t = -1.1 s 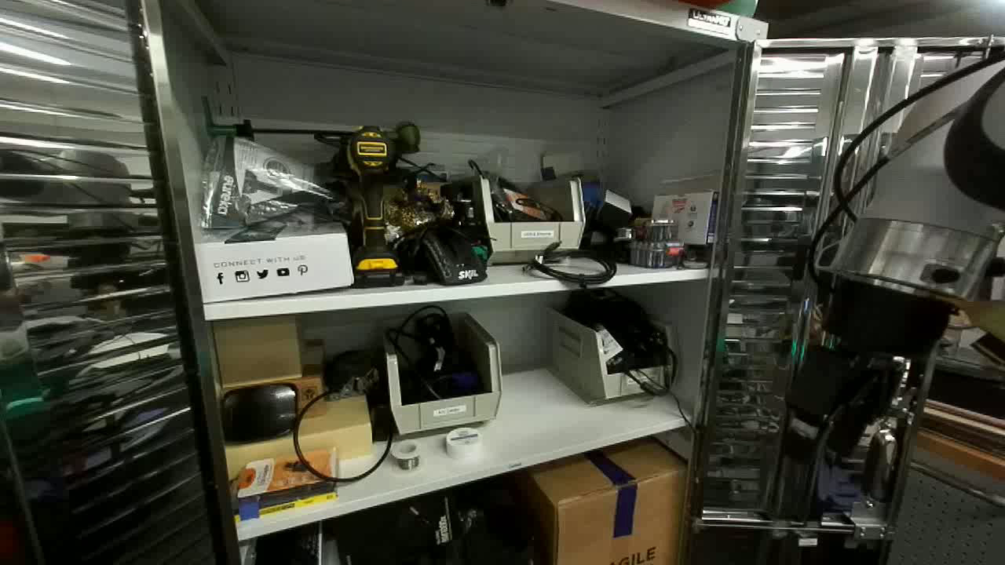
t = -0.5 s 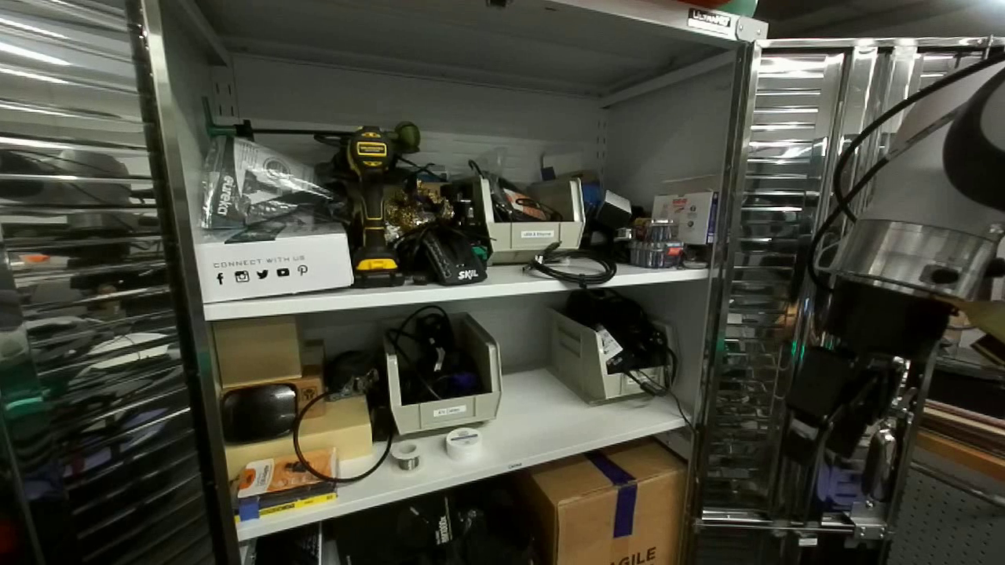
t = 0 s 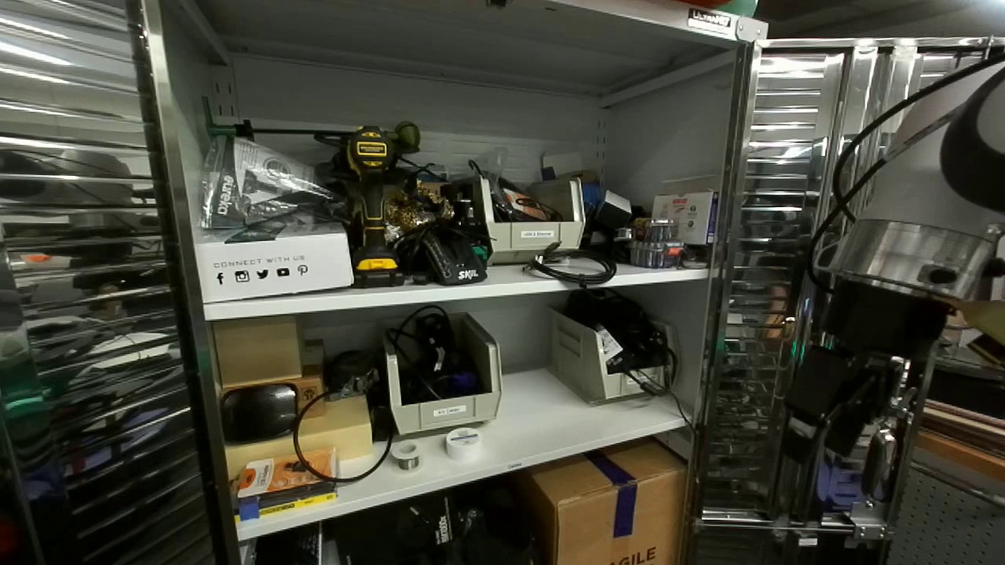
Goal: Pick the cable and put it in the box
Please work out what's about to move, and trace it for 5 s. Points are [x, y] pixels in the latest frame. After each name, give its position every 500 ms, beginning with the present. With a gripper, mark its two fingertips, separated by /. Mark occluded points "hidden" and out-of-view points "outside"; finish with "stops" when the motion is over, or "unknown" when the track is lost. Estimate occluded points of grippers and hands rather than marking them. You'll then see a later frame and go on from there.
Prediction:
coiled black cable: [572, 265] [572, 265] [572, 265] [572, 265] [572, 265] [571, 265] [568, 264] [565, 260] [568, 227] [579, 180] [559, 167]
gripper: [832, 453]/[793, 461] [750, 379]/[705, 375] [675, 302]/[629, 288] [628, 284]/[584, 268] [619, 281]/[575, 263] [610, 293]/[568, 278] [606, 281]/[588, 277] [605, 276]/[599, 275] [604, 247]/[598, 245] [632, 175]/[625, 173] [598, 180]/[592, 179]

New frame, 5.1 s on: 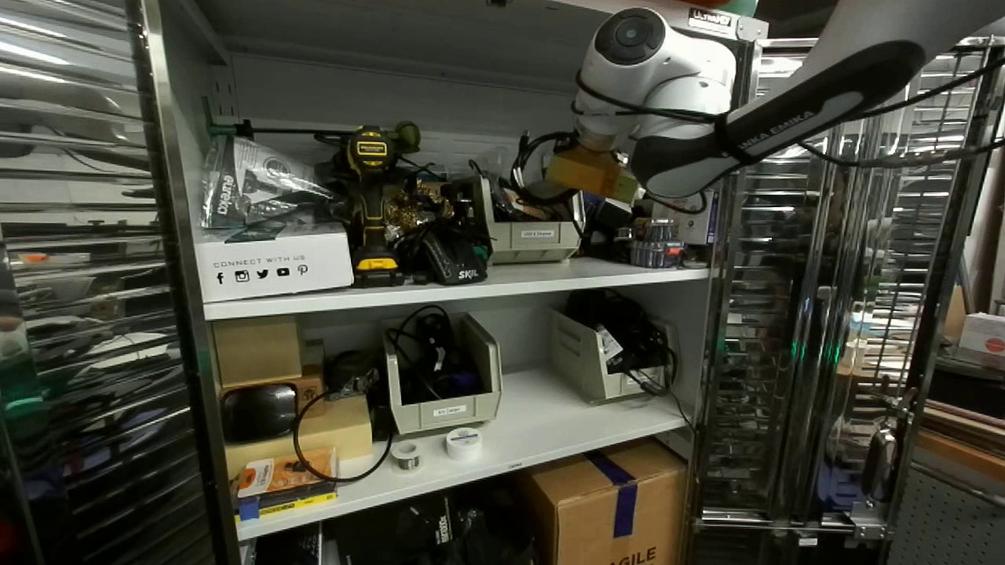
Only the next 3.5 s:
coiled black cable: [550, 168] [531, 148] [519, 172] [519, 189] [520, 200] stops
gripper: [586, 176]/[581, 175] [566, 153]/[561, 151] [546, 186]/[541, 184] [562, 166]/[534, 157] [551, 173]/[510, 162] [535, 197]/[492, 185] [563, 241]/[517, 237] [610, 303]/[564, 303]

